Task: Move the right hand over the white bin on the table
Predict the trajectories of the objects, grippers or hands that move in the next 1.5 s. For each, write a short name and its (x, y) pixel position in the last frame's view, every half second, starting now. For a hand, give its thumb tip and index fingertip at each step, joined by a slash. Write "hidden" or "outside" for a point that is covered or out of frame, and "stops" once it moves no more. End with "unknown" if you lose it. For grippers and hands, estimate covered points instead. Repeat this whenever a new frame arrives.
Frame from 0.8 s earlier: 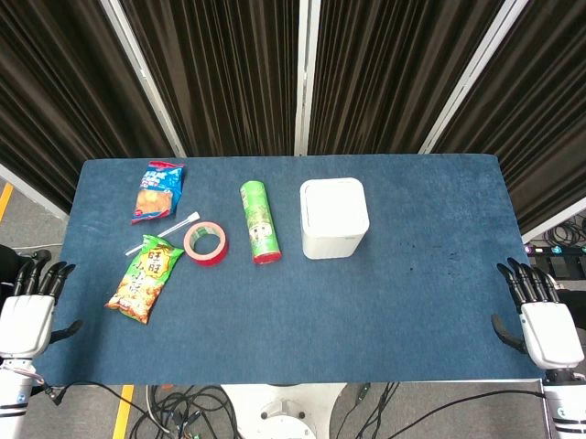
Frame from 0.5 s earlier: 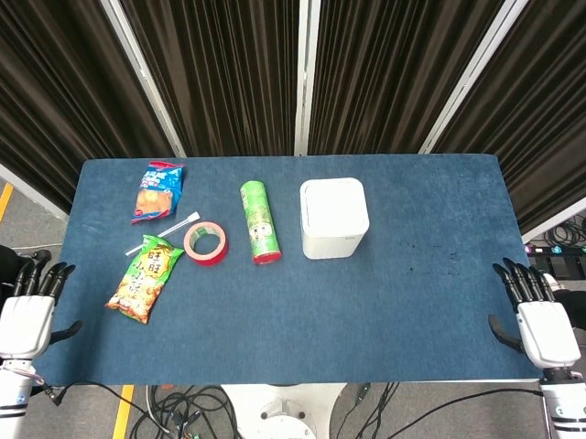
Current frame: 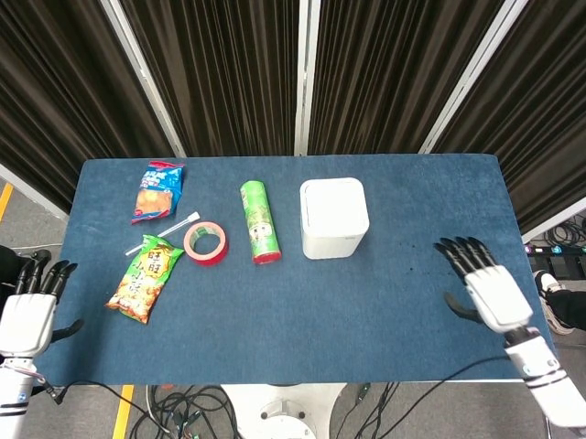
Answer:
right robot hand: (446, 294)/(435, 244) (391, 274)/(375, 236) (351, 256)/(330, 226) (363, 247)/(342, 214)

